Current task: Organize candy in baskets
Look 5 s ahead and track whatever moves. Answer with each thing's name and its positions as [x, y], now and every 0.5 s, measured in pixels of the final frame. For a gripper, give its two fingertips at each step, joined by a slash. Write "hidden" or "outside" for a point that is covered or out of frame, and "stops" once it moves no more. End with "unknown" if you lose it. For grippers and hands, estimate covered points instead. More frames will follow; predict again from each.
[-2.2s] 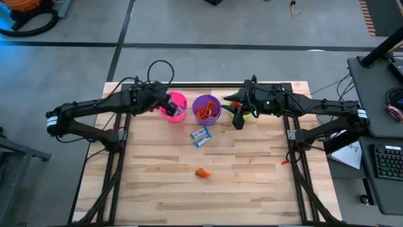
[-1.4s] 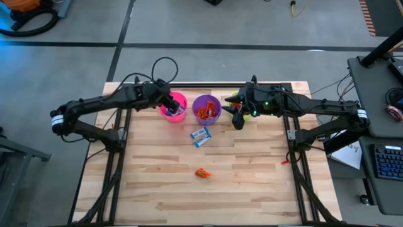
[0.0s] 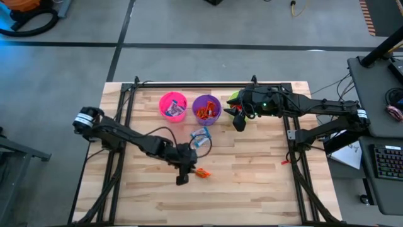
orange wrapped candy: [202, 173] [202, 173] [202, 173] [202, 173] [199, 166] [202, 126] [205, 107] [205, 110] stops
robot's left gripper: [195, 168]/[195, 171] [198, 167]/[199, 177] [201, 166]/[201, 177] [201, 168]/[201, 176] [196, 169]/[196, 171] [199, 125]/[200, 127] [199, 103]/[200, 104] [198, 101]/[201, 105] [197, 132]/[199, 139] [197, 142]/[199, 147] [195, 136]/[198, 141]

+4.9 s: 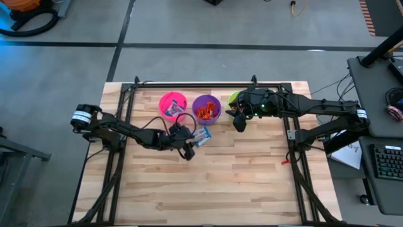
blue and white candy bar: [202, 140] [202, 140] [202, 140] [202, 140] [203, 141] [204, 142] [208, 143] [215, 141] [218, 137] [219, 135] [216, 127]
robot's left gripper: [195, 137]/[198, 142] [200, 139]/[203, 144] [201, 140]/[204, 145] [199, 137]/[202, 141] [199, 140]/[201, 144] [203, 144]/[203, 146] [205, 146]/[205, 146] [212, 142]/[212, 142] [215, 137]/[215, 137] [216, 136]/[216, 136] [208, 128]/[208, 133]
robot's right gripper: [226, 112]/[229, 106] [226, 112]/[229, 106] [226, 112]/[229, 106] [226, 112]/[229, 106] [226, 112]/[229, 106] [226, 112]/[229, 106] [233, 131]/[234, 125] [229, 139]/[230, 133] [226, 138]/[226, 132] [221, 139]/[221, 137] [220, 134]/[220, 133]

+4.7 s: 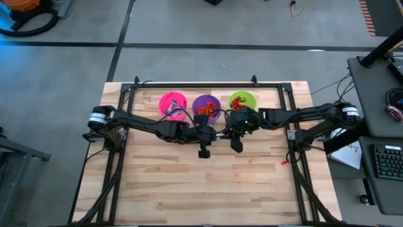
blue and white candy bar: [219, 135] [214, 122] [206, 112] [202, 103] [200, 102] [190, 102] [176, 102] [173, 106] stops
robot's left gripper: [215, 135]/[215, 136] [203, 120]/[204, 126] [182, 108]/[185, 113] [187, 101]/[188, 106] [206, 101]/[207, 107] [205, 102]/[205, 103] [171, 101]/[172, 101] [172, 99]/[172, 99] [171, 95]/[174, 97] [187, 115]/[190, 120] [194, 134]/[198, 139]
robot's right gripper: [220, 138]/[220, 137] [219, 127]/[219, 127] [211, 115]/[211, 114] [207, 104]/[207, 103] [203, 106]/[203, 105] [204, 108]/[204, 103] [207, 106]/[208, 99] [207, 106]/[209, 100] [207, 108]/[209, 101] [211, 113]/[213, 106] [211, 112]/[213, 105]

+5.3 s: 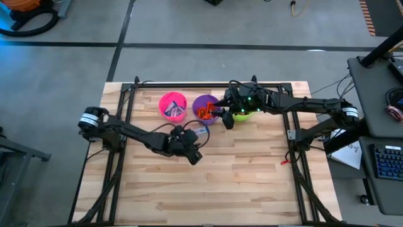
blue and white candy bar: [200, 131] [200, 131] [200, 131] [201, 141] [202, 149] [203, 154] [203, 153] [203, 153] [193, 136] [183, 120] [167, 106]
robot's left gripper: [196, 138]/[200, 143] [199, 134]/[199, 134] [196, 132]/[196, 132] [196, 133]/[196, 133] [200, 153]/[200, 153] [200, 153]/[201, 158] [198, 150]/[200, 157] [198, 153]/[199, 156] [197, 147]/[198, 150] [186, 124]/[188, 127] [165, 108]/[168, 109]

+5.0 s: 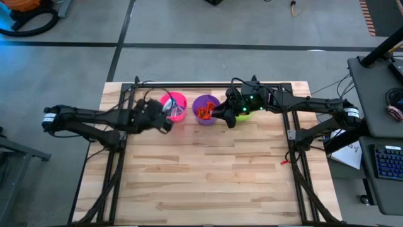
robot's left gripper: [165, 108]/[168, 109] [169, 107]/[172, 109] [168, 104]/[174, 108] [181, 112]/[184, 120] [177, 118]/[178, 125] [162, 115]/[162, 123] [145, 116]/[143, 123] [148, 120]/[145, 127] [152, 126]/[149, 134] [155, 129]/[154, 136] [154, 127]/[153, 135]
robot's right gripper: [212, 115]/[213, 109] [212, 112]/[214, 107] [212, 113]/[214, 107] [212, 116]/[213, 109] [212, 120]/[212, 113] [216, 120]/[215, 112] [222, 116]/[221, 108] [229, 118]/[228, 110] [235, 121]/[233, 113] [249, 119]/[248, 111] [253, 122]/[253, 114]

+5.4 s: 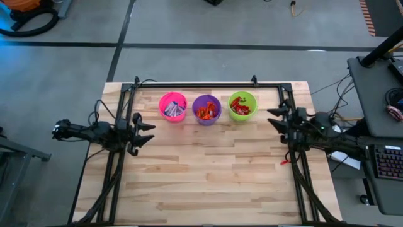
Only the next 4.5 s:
robot's right gripper: [261, 120]/[261, 112] [253, 126]/[254, 119] stops

